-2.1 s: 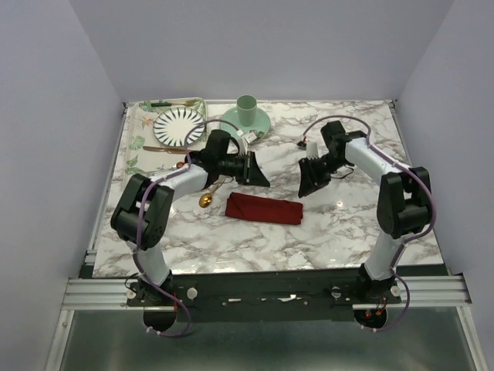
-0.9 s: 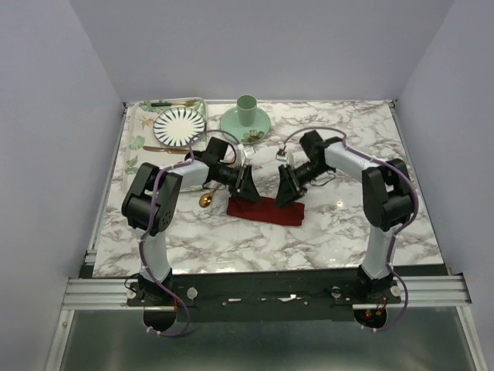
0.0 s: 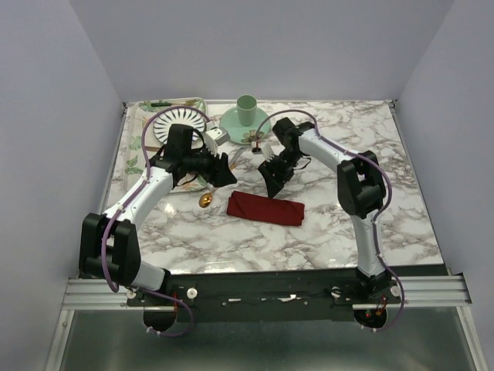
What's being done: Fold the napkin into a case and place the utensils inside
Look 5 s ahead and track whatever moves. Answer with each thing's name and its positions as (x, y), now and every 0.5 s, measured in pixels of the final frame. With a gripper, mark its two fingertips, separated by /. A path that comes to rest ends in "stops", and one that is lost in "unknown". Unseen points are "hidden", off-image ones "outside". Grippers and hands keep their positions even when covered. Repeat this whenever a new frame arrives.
dark red folded napkin: (265, 209) (265, 209) (265, 212) (268, 202) (271, 192) (273, 189) (271, 200) (271, 202) (270, 205) stops
robot's left gripper: (229, 172)/(237, 180) (228, 172)/(236, 180) (228, 173)/(236, 180) (223, 171)/(232, 178) (221, 171)/(230, 178) (220, 171)/(229, 178) (220, 171)/(229, 178) (234, 176)/(237, 178) (240, 199)/(242, 200) (237, 195)/(240, 199) (231, 205)/(234, 209)
robot's right gripper: (270, 197)/(277, 190) (270, 206)/(274, 200) (273, 207)/(273, 207) (275, 199)/(275, 199) (282, 181)/(282, 181) (279, 189)/(279, 189) (270, 215)/(273, 201) (288, 198)/(293, 194) (294, 223)/(298, 220) (288, 213)/(294, 210) (287, 207)/(297, 201)

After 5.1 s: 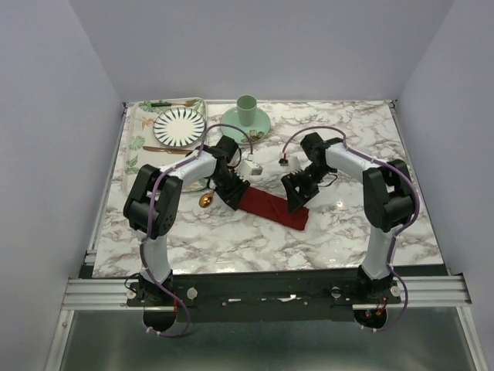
dark red folded napkin: (272, 207) (279, 211) (284, 214) stops
silver knife: (227, 169) (227, 169) (227, 169) (227, 169) (227, 169) (226, 171) (231, 178) stops
gold spoon: (217, 186) (217, 186) (217, 186) (217, 186) (217, 186) (218, 188) (224, 194) (229, 199) stops
robot's left gripper: (234, 205)/(237, 209) (261, 187)/(266, 193) (223, 158)/(230, 162) (223, 156)/(228, 159) (231, 158)/(236, 161) (234, 160)/(234, 160) (235, 158)/(235, 158) (245, 158)/(249, 161) (240, 171)/(243, 174) (240, 172)/(240, 173) (239, 176)/(239, 176)
robot's right gripper: (289, 212)/(298, 206) (289, 234)/(298, 231) (291, 210)/(302, 203) (295, 204)/(308, 197) (299, 201)/(314, 195) (299, 199)/(314, 193) (298, 182)/(312, 174) (295, 177)/(309, 169) (298, 179)/(312, 172) (299, 179)/(314, 172) (294, 179)/(307, 176)

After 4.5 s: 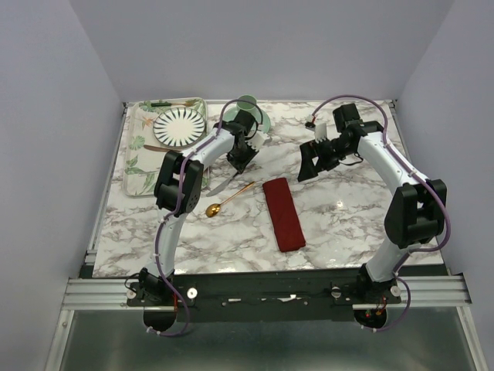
silver knife: (230, 179) (231, 179) (239, 185) (250, 190) (254, 193) (255, 196) (269, 168) (283, 134) (287, 119) (284, 123) (283, 122)
robot's left gripper: (240, 172)/(240, 173) (239, 176)/(239, 176) (248, 175)/(248, 175) (261, 185)/(261, 185) (269, 190)/(269, 190) (272, 192)/(272, 192) (249, 138)/(259, 148) (256, 110)/(267, 105) (276, 123)/(283, 115) (285, 124)/(290, 117) (286, 131)/(290, 124)
robot's right gripper: (299, 179)/(314, 172) (294, 179)/(307, 176) (283, 169)/(294, 171) (281, 176)/(288, 182) (283, 184)/(285, 190) (282, 195)/(282, 195) (291, 173)/(291, 173) (303, 141)/(303, 141) (306, 137)/(306, 137) (301, 142)/(301, 142) (302, 142)/(302, 142)

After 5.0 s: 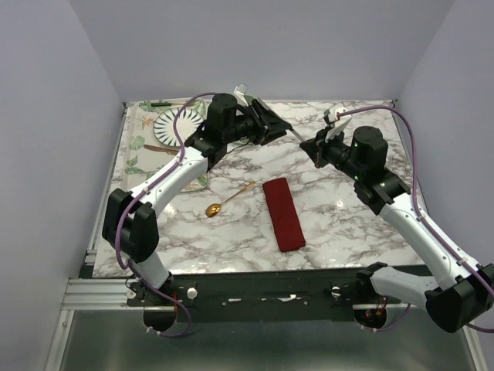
dark red folded napkin: (284, 214) (284, 214) (284, 214) (284, 214) (283, 213) (280, 208) (278, 202) (276, 200) (276, 200) (275, 206) (273, 204)
silver knife: (283, 122) (282, 122) (280, 123) (267, 156) (274, 175) (269, 167) (264, 159) (270, 159) (276, 169) (271, 185) (270, 188)
robot's left gripper: (286, 131)/(290, 125) (285, 130)/(288, 125) (284, 126)/(284, 126) (266, 157)/(266, 157) (277, 174)/(277, 174) (262, 171)/(262, 171) (253, 164)/(253, 164) (274, 155)/(274, 155) (277, 169)/(277, 169) (272, 186)/(272, 186) (271, 185)/(271, 185)
robot's right gripper: (302, 142)/(302, 142) (300, 144)/(300, 144) (289, 154)/(305, 143) (302, 206)/(315, 187) (306, 238)/(306, 227) (296, 256)/(295, 253) (281, 241)/(279, 238) (277, 237)/(275, 227) (301, 229)/(302, 220) (291, 243)/(290, 237) (277, 246)/(275, 241)

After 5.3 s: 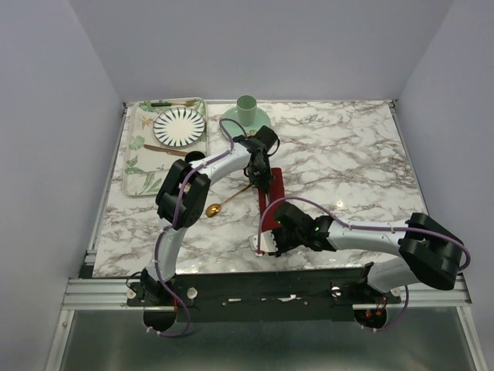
gold spoon: (229, 199) (229, 199) (229, 199) (229, 199) (229, 199) (229, 199) (229, 199) (229, 199) (228, 198) (233, 196) (244, 200)
robot's left gripper: (268, 191)/(268, 191) (267, 196)/(267, 196) (267, 203)/(267, 203) (264, 198)/(270, 197) (243, 160)/(249, 161) (226, 180)/(233, 184) (224, 192)/(230, 197) (231, 190)/(237, 195) (236, 195)/(236, 195) (240, 180)/(240, 180) (258, 203)/(258, 203)
robot's right gripper: (274, 243)/(272, 238) (272, 241)/(271, 236) (272, 239)/(270, 234) (272, 238)/(270, 233) (273, 235)/(272, 229) (288, 216)/(290, 205) (289, 218)/(291, 200) (290, 217)/(292, 199) (288, 212)/(291, 194) (283, 197)/(283, 180) (274, 196)/(271, 183)

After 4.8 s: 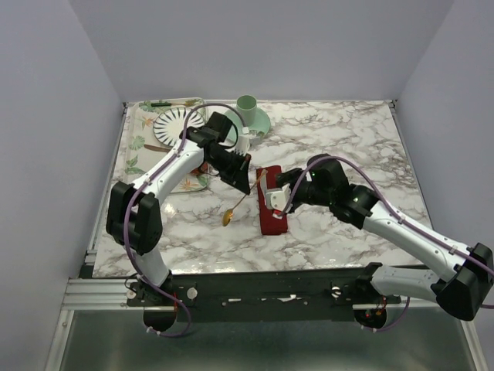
gold spoon: (243, 199) (245, 202) (247, 205) (257, 185) (283, 129) (280, 129) (280, 130) (277, 142) (274, 157) (271, 161) (270, 168)
robot's left gripper: (251, 193)/(251, 193) (261, 206)/(261, 206) (264, 209)/(264, 209) (216, 122)/(227, 120) (250, 110)/(261, 107) (274, 121)/(279, 119) (279, 119)/(279, 119) (277, 138)/(277, 138) (274, 151)/(274, 151) (271, 153)/(271, 153) (269, 161)/(269, 161)
robot's right gripper: (276, 190)/(274, 176) (270, 200)/(266, 189) (266, 200)/(266, 200) (277, 186)/(277, 186) (284, 156)/(284, 156) (278, 154)/(278, 154) (278, 156)/(278, 156) (291, 190)/(305, 175) (294, 223)/(294, 216) (280, 245)/(279, 242) (276, 242)/(275, 240)

